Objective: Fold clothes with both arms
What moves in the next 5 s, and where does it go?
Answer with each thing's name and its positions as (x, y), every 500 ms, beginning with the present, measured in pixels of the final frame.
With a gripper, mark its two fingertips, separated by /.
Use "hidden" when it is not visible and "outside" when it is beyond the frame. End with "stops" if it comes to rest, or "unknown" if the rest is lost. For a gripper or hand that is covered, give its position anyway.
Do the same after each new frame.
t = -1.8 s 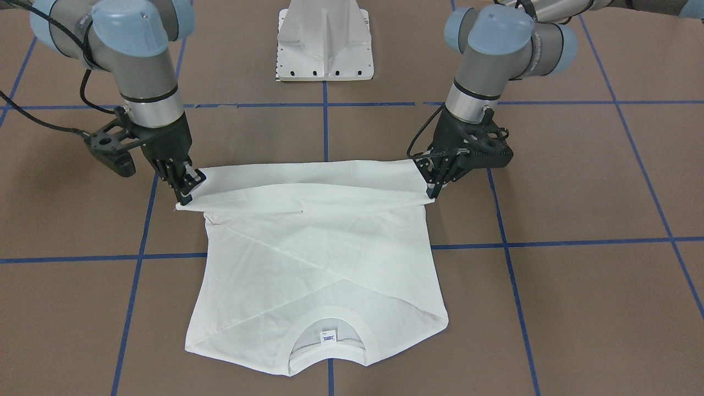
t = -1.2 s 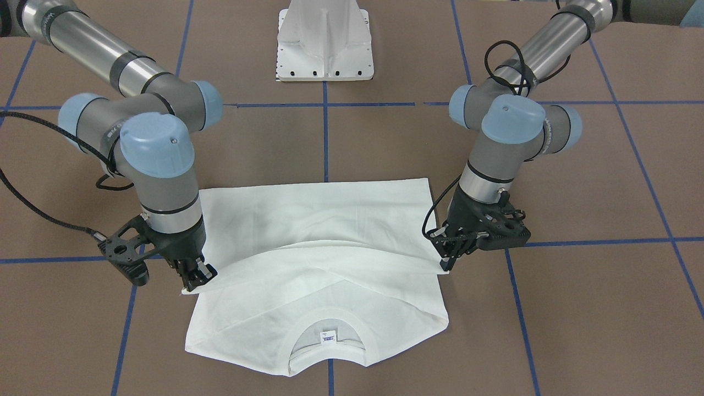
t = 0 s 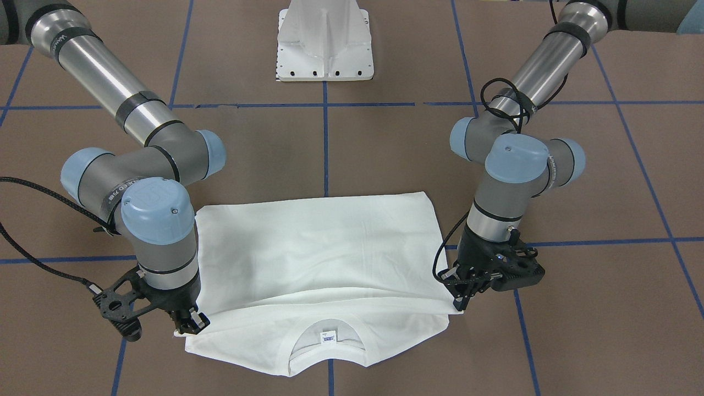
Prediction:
white T-shirt: (319, 276) (319, 277) (319, 278) (319, 278) (319, 278) (310, 270) (299, 259) (288, 244) (275, 222) (262, 199) (254, 184)
robot's left gripper: (459, 308)/(459, 308) (467, 307)/(451, 310) (472, 308)/(451, 312) (472, 308)/(451, 311) (472, 308)/(451, 311) (472, 307)/(451, 311) (472, 306)/(451, 309) (457, 281)/(436, 283) (395, 203)/(377, 203) (380, 160)/(362, 163) (383, 158)/(364, 163)
robot's right gripper: (185, 328)/(184, 328) (191, 335)/(177, 321) (191, 291)/(172, 274) (205, 228)/(186, 210) (210, 219)/(193, 203) (210, 220)/(199, 208) (206, 209)/(206, 208) (189, 136)/(188, 136) (199, 77)/(198, 77) (208, 64)/(195, 57) (204, 102)/(179, 84)

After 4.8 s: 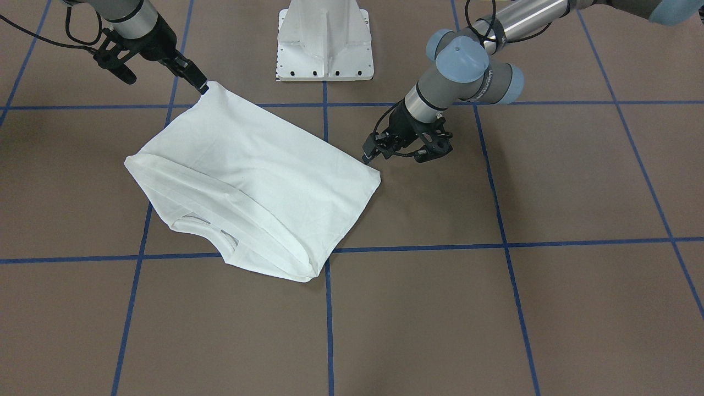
white T-shirt: (254, 184) (254, 184) (254, 184) (254, 184) (273, 197) (301, 217) (325, 236) (334, 249) (343, 262) (350, 273) (350, 273)
robot's left gripper: (383, 158)/(364, 162) (381, 161)/(363, 165) (378, 167)/(363, 171) (377, 176)/(365, 179) (387, 196)/(386, 196) (418, 237)/(417, 238) (436, 320)/(436, 320) (444, 367)/(444, 367) (446, 359)/(424, 364) (465, 310)/(441, 311) (486, 278)/(464, 278)
robot's right gripper: (205, 90)/(182, 74) (202, 115)/(178, 96) (202, 118)/(177, 99) (202, 119)/(177, 100) (202, 119)/(178, 100) (206, 119)/(182, 101) (218, 133)/(193, 116) (219, 143)/(195, 127) (245, 146)/(219, 131) (279, 146)/(244, 140) (302, 153)/(264, 159)

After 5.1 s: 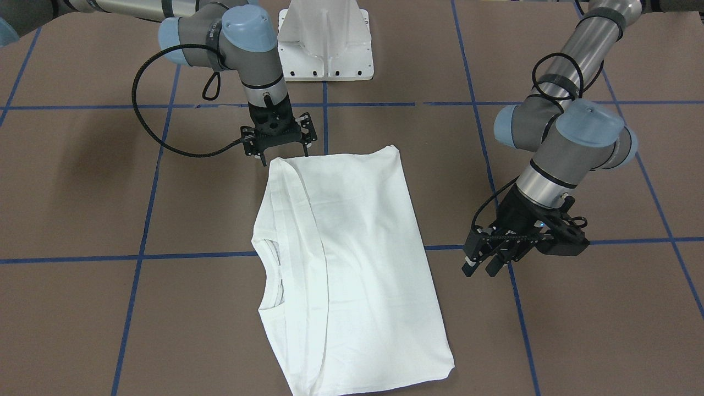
robot's left gripper: (488, 275)/(465, 275) (492, 270)/(469, 270) (491, 269)/(468, 269) (493, 264)/(470, 264) (494, 256)/(470, 256) (495, 253)/(472, 252) (498, 248)/(474, 247) (498, 247)/(474, 247) (498, 247)/(474, 247) (497, 246)/(472, 245) (494, 242)/(470, 240)
robot's right gripper: (304, 155)/(267, 163) (300, 167)/(265, 179) (296, 174)/(261, 186) (263, 184)/(227, 196) (239, 180)/(202, 193) (276, 186)/(238, 200) (294, 197)/(258, 210) (299, 202)/(264, 216) (289, 212)/(253, 225) (242, 235)/(203, 251) (254, 234)/(212, 251)

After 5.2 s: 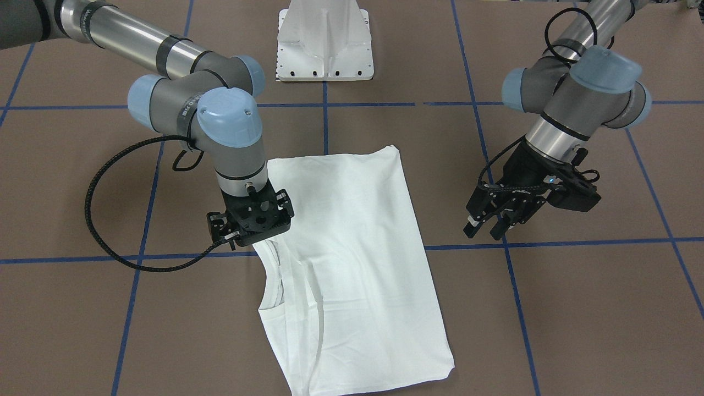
robot's left gripper: (493, 238)/(468, 236) (491, 223)/(467, 219) (491, 221)/(466, 217) stops
robot's right gripper: (276, 231)/(234, 247) (310, 239)/(269, 252) (313, 252)/(274, 265) (285, 274)/(244, 285) (257, 286)/(211, 295) (283, 227)/(243, 221) (294, 191)/(267, 175) (290, 186)/(266, 169) (287, 184)/(264, 166) stops

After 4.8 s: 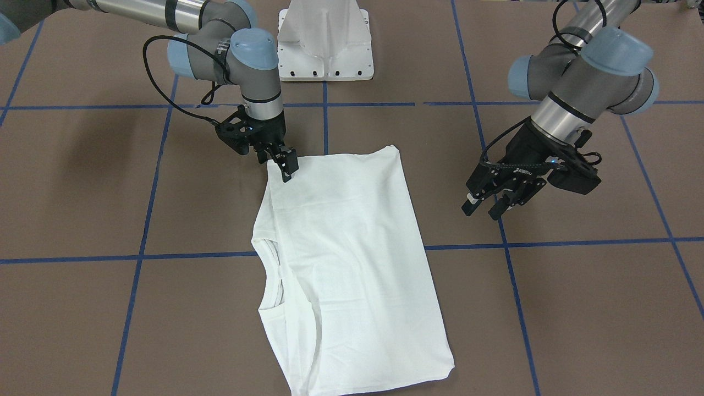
white T-shirt: (350, 273) (350, 273) (350, 273) (350, 273) (346, 269) (341, 264) (334, 252) (324, 232) (315, 212) stops
robot's left gripper: (491, 218)/(465, 213) (491, 218)/(466, 213) (493, 216)/(468, 212) (495, 216)/(469, 211) (495, 214)/(469, 210) (495, 214)/(469, 209) (462, 190)/(439, 188) (395, 138)/(374, 139) (382, 110)/(363, 116) stops
robot's right gripper: (286, 180)/(264, 163) (287, 179)/(268, 165) (288, 180)/(270, 166) (289, 179)/(276, 169) (284, 174)/(283, 173) (280, 167)/(278, 166) (273, 141)/(272, 140) (268, 115)/(266, 114) (267, 110)/(265, 109) stops

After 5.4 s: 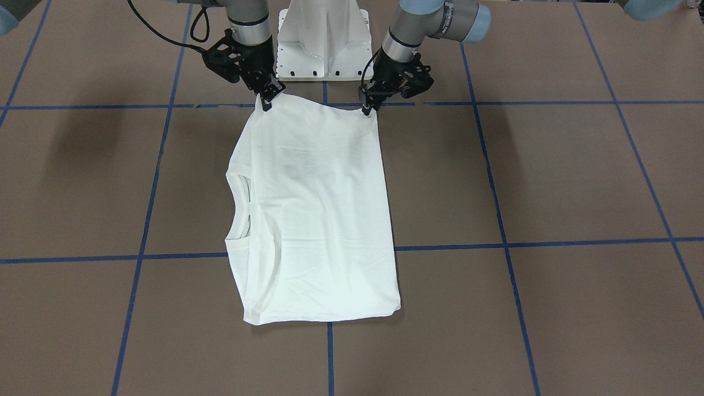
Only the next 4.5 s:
white T-shirt: (315, 212) (309, 199) (303, 185) (301, 177) (303, 201) (303, 218) (302, 231) (300, 242) stops
robot's left gripper: (374, 111)/(363, 115) (366, 108)/(365, 108) (353, 77)/(353, 77) (351, 76)/(350, 76) (360, 139)/(359, 139) (369, 207)/(368, 207) (382, 239)/(380, 240) (405, 264)/(385, 267) (444, 254)/(421, 251) (537, 235)/(512, 225)
robot's right gripper: (267, 110)/(266, 109) (268, 106)/(267, 105) (261, 85)/(259, 84) (252, 97)/(251, 96) (250, 168)/(249, 167) (250, 224)/(248, 223) (254, 260)/(253, 259) (237, 297)/(213, 285) (145, 319)/(103, 305) outside

